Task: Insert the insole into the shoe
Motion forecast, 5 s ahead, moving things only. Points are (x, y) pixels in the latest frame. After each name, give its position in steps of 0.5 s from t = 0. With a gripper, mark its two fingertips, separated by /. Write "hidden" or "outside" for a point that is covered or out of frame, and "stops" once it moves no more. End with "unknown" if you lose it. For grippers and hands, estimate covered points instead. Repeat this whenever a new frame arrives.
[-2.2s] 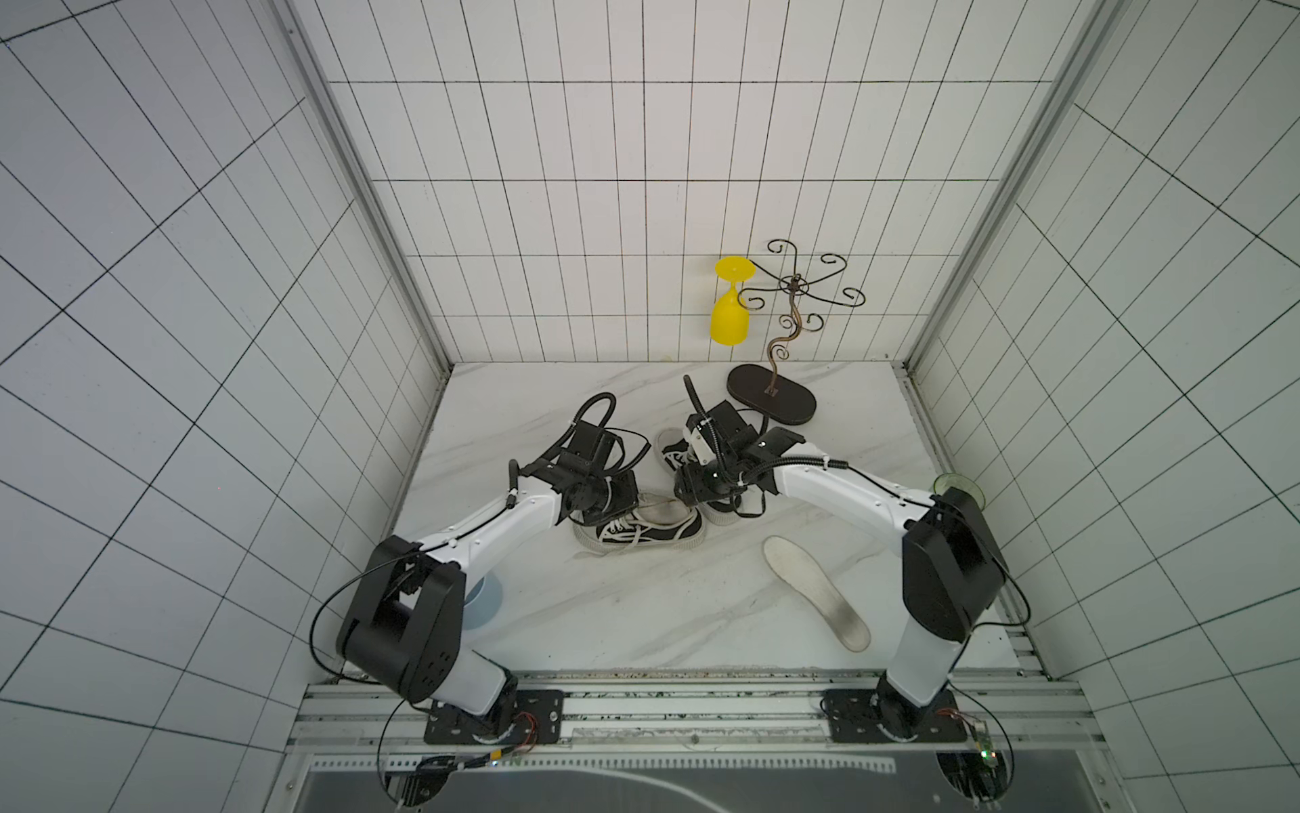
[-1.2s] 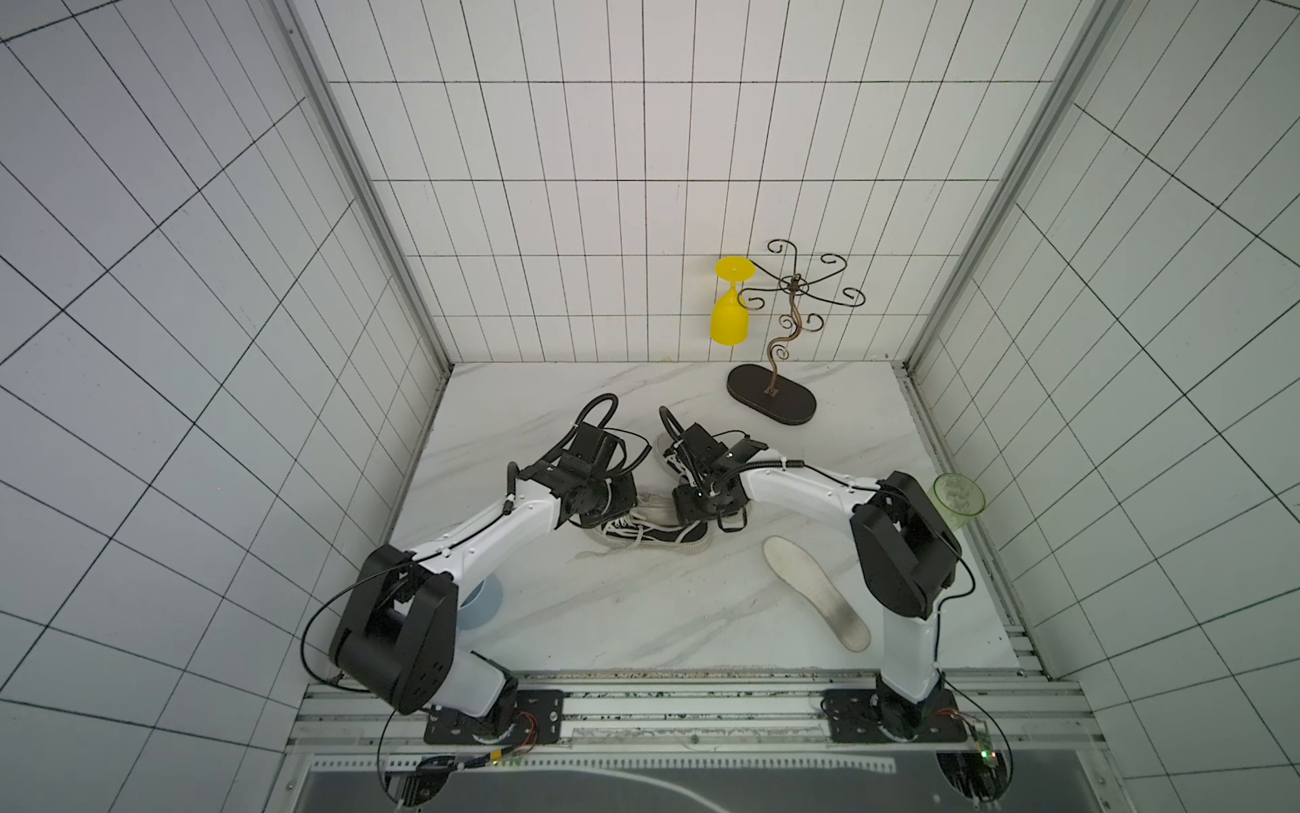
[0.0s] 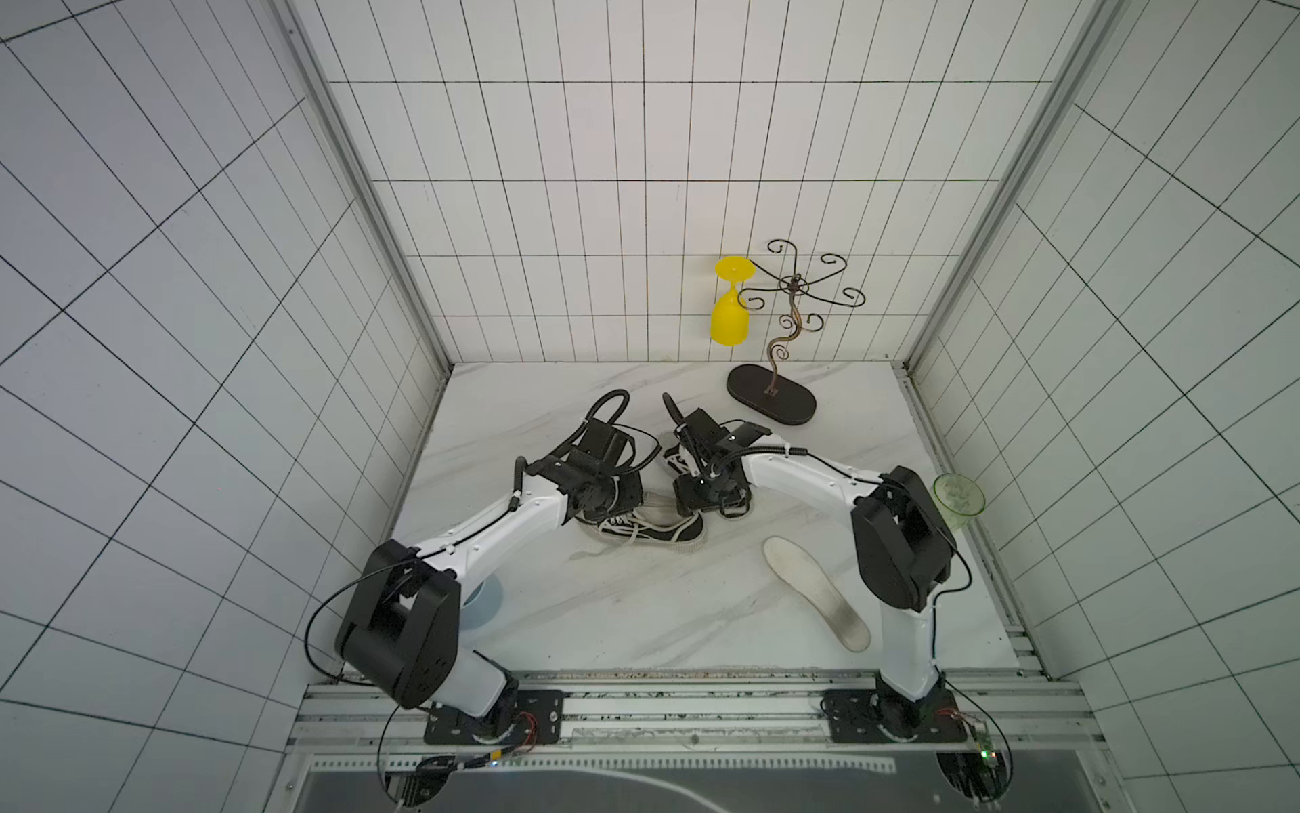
black sneaker with white laces: (638, 524) (637, 526) (636, 528) (639, 531) (644, 535) (646, 535) (646, 534) (646, 533) (648, 535) (638, 513) (627, 486)
left gripper: (626, 520)/(638, 504) (626, 524)/(639, 508) (626, 528)/(640, 511) (624, 531)/(638, 515) (624, 532)/(639, 516) (628, 530)/(642, 514) (628, 530)/(642, 514) (628, 528)/(643, 512) (632, 528)/(646, 512) (624, 507)/(639, 493) (613, 481)/(629, 468)
right gripper: (678, 504)/(693, 514) (676, 503)/(690, 513) (673, 502)/(687, 512) (671, 490)/(685, 500) (681, 498)/(693, 508) (682, 528)/(694, 541) (678, 528)/(690, 541) (677, 528)/(689, 541) (678, 528)/(693, 541) (685, 507)/(699, 520) (692, 481)/(706, 495)

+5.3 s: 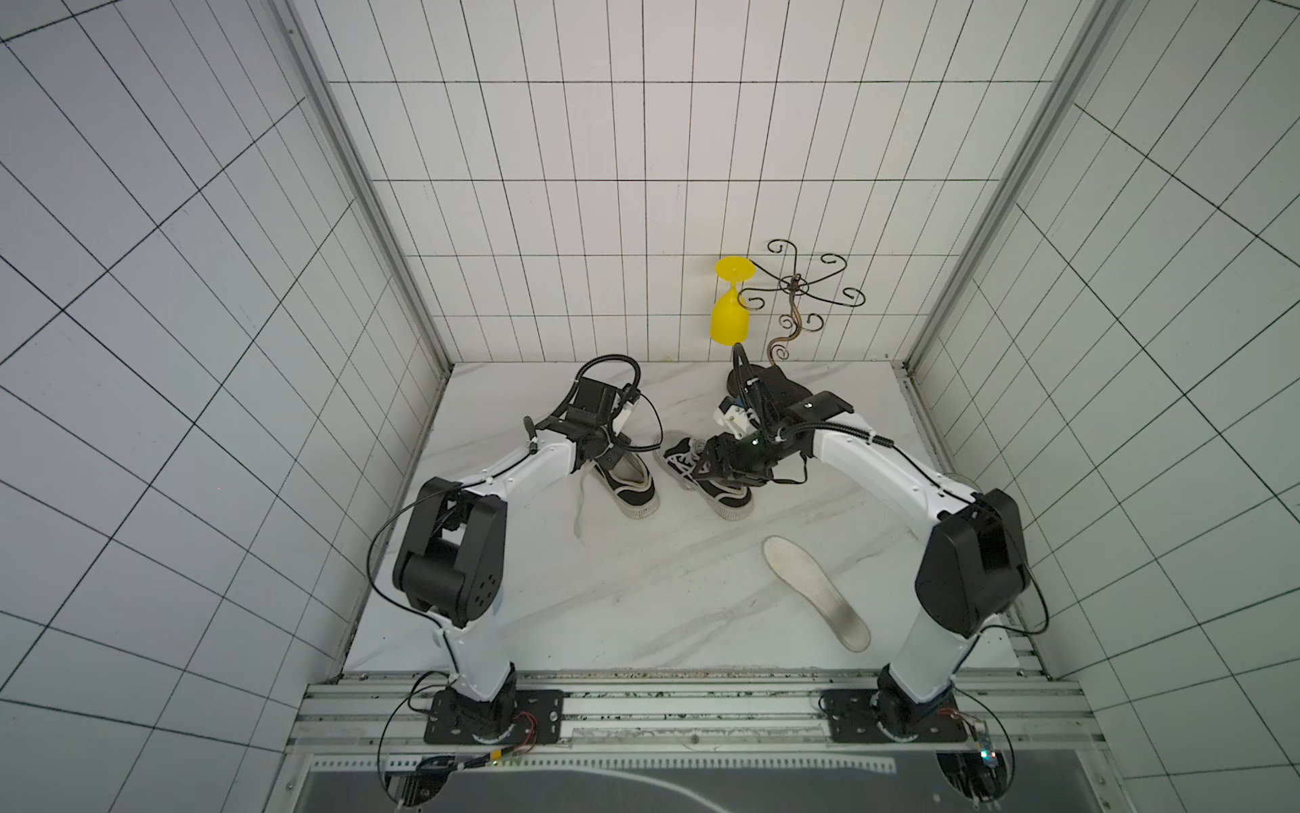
black sneaker with white laces: (620, 470) (605, 445) (593, 425) stops
black sneaker with white laces: (703, 472) (703, 472) (703, 472) (703, 472) (703, 472) (703, 472) (705, 477) (705, 494) (704, 498) (703, 498) (685, 507)
left gripper: (607, 465)/(624, 453) (619, 444)/(633, 431) (664, 470)/(676, 449) (701, 486)/(714, 471) (711, 474)/(725, 461) (710, 474)/(725, 461) (706, 477)/(722, 465) (700, 493)/(714, 481) (688, 495)/(700, 482) (674, 494)/(685, 480) (648, 506)/(657, 493)
right gripper: (697, 465)/(711, 480) (716, 461)/(728, 475) (731, 455)/(741, 470) (728, 464)/(738, 478) (741, 445)/(752, 459) (758, 449)/(770, 463) (736, 467)/(747, 481) (732, 484)/(742, 500) (738, 491)/(749, 507) (747, 494)/(758, 510) (732, 501)/(742, 516)

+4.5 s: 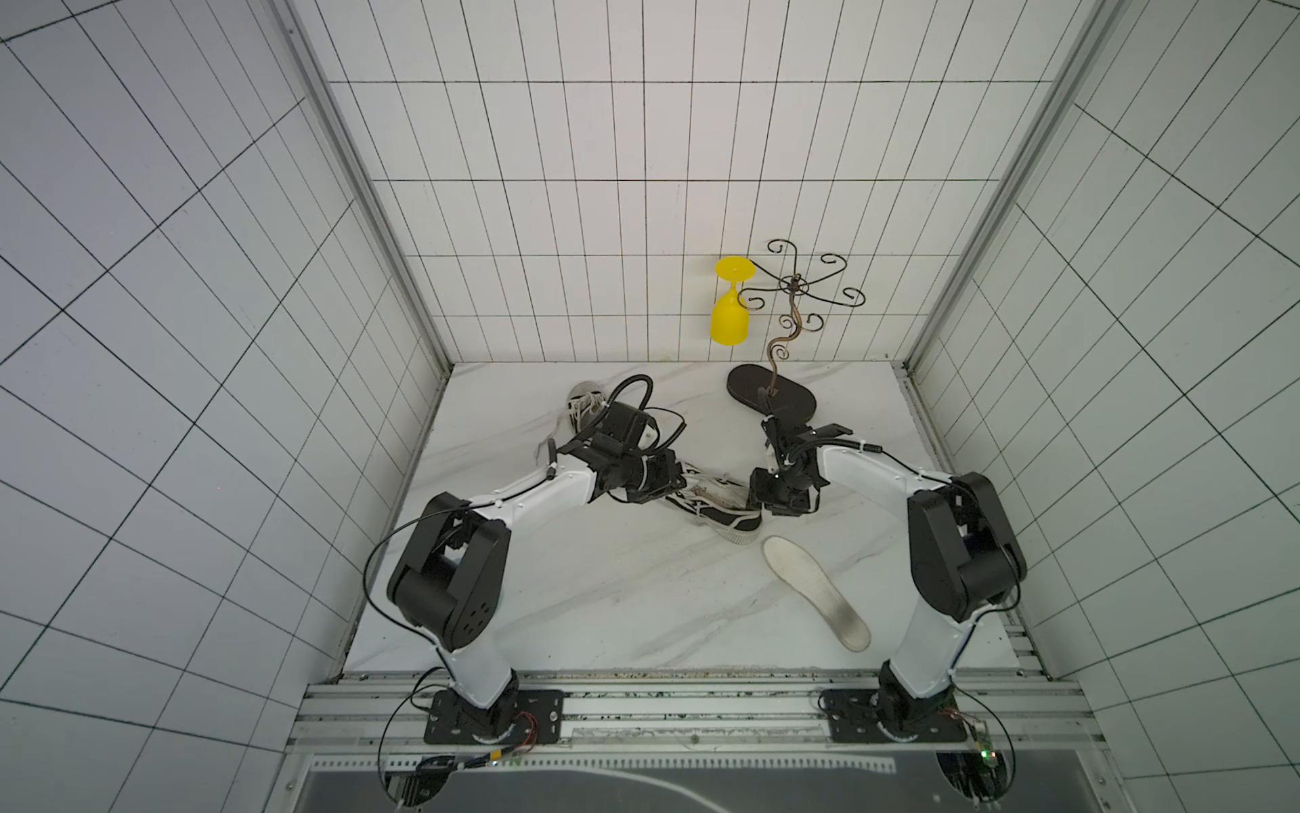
black sneaker with white laces: (703, 498) (685, 507) (676, 518) (680, 520) stops
left gripper: (674, 494)/(685, 480) (648, 506)/(657, 493) (648, 508)/(658, 494) (658, 504)/(670, 492) (661, 504)/(673, 490) (665, 504)/(675, 488) (672, 515)/(682, 499) (675, 521)/(687, 504) (664, 519)/(673, 501) (674, 512)/(685, 497) (689, 511)/(704, 496)
right gripper: (747, 494)/(758, 510) (732, 501)/(742, 516) (715, 514)/(725, 530) (697, 498)/(709, 510) (698, 498)/(710, 509) (698, 498)/(711, 508) (698, 498)/(710, 508) (705, 500)/(716, 511) (710, 504)/(720, 514) (706, 501)/(716, 512) (707, 493)/(718, 504)

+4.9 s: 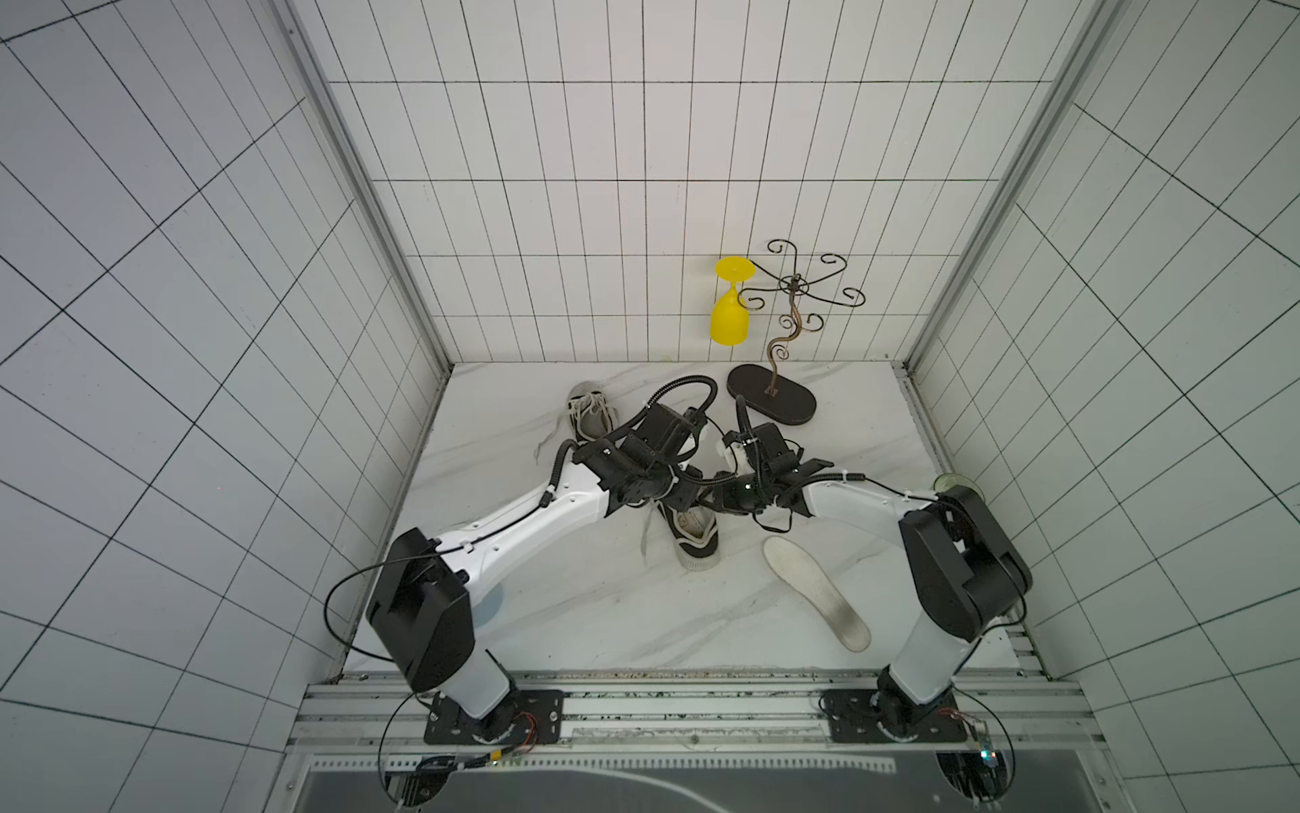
black sneaker with white laces: (689, 518) (689, 518) (689, 518) (695, 513) (678, 489) (679, 500) (687, 505) (694, 506) (688, 511) stops
left gripper: (689, 508)/(703, 492) (691, 523)/(707, 511) (692, 533)/(708, 523) (691, 512)/(708, 501) (666, 476)/(680, 464) (663, 496)/(676, 482) (674, 505)/(686, 491) (678, 502)/(694, 486) (654, 508)/(667, 497) (648, 513)/(660, 502) (651, 495)/(665, 483)
right gripper: (701, 498)/(711, 508) (733, 475)/(745, 487) (751, 462)/(765, 474) (750, 469)/(764, 481) (758, 488)/(772, 498) (758, 500)/(774, 510) (735, 499)/(748, 511) (735, 499)/(746, 513) (733, 497)/(743, 509) (725, 496)/(735, 508) (726, 478)/(740, 489)

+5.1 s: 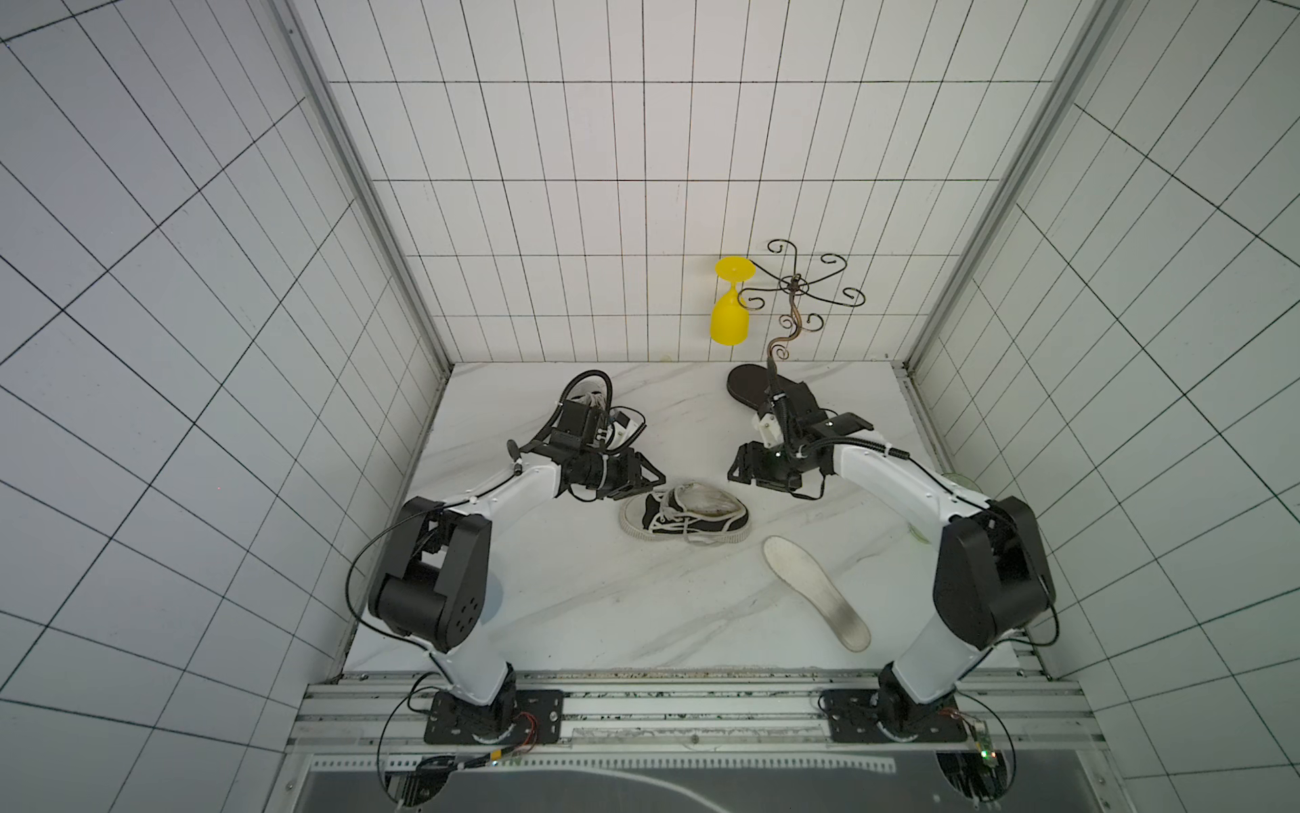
white insole: (817, 591) (817, 591) (812, 587) (797, 564) (782, 542) (772, 526) (767, 521) (766, 520) (764, 515) (771, 499) (751, 507)
left gripper: (652, 490)/(666, 478) (646, 463)/(662, 451) (654, 470)/(668, 457) (686, 486)/(701, 474) (712, 497)/(728, 485) (718, 482)/(734, 473) (715, 472)/(731, 462) (705, 456)/(720, 446) (692, 449)/(706, 439) (696, 453)/(712, 443) (704, 463)/(721, 454)
right gripper: (727, 474)/(741, 484) (800, 559)/(815, 567) (808, 563)/(821, 575) (803, 543)/(812, 554) (794, 523)/(801, 533) (775, 505)/(783, 515) (770, 496)/(778, 506) (768, 503)/(776, 513) (764, 499)/(772, 509) (779, 481)/(785, 491) (755, 480)/(763, 490)

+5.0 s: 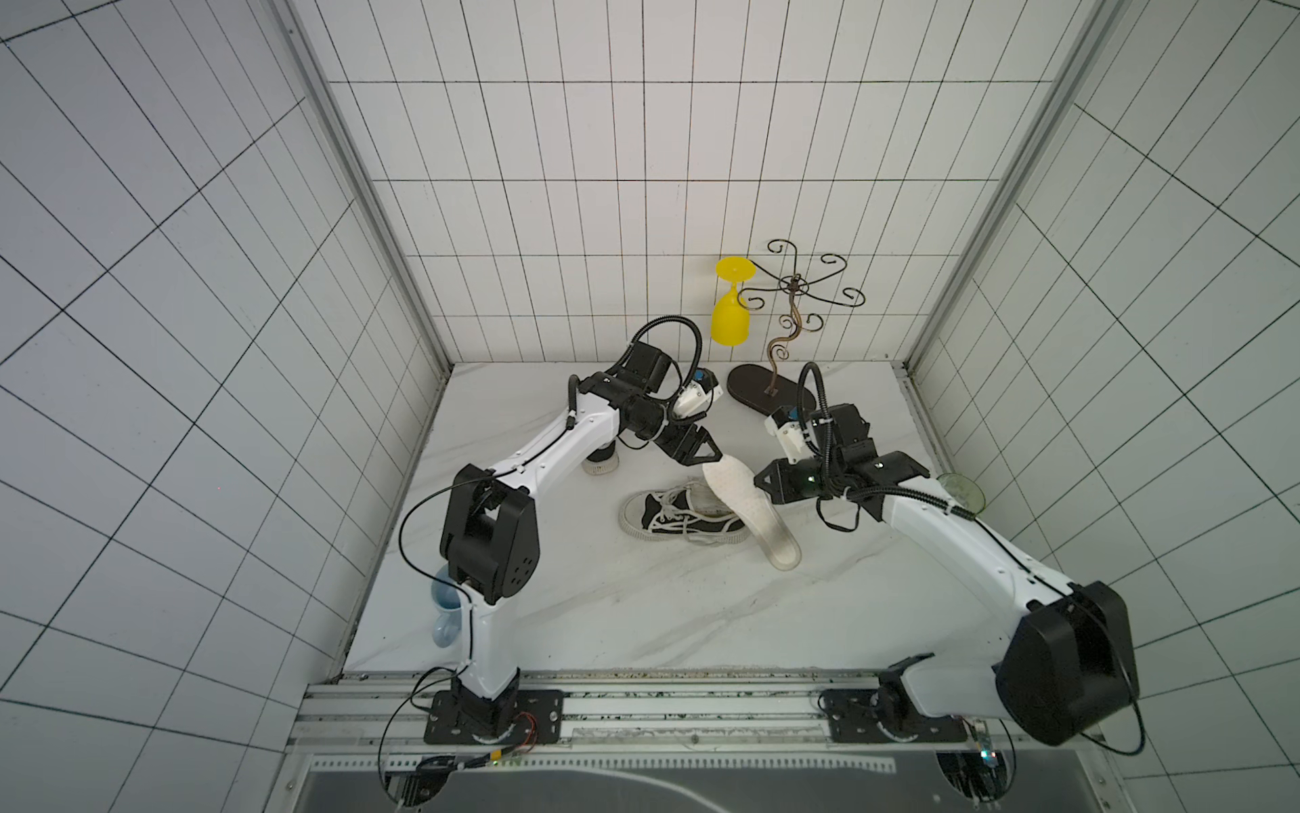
white insole: (750, 508) (745, 502) (737, 495) (733, 485) (736, 475) (735, 469) (729, 474) stops
right gripper: (754, 480)/(762, 490) (746, 474)/(754, 484) (734, 472)/(743, 482) (728, 498)/(739, 516) stops

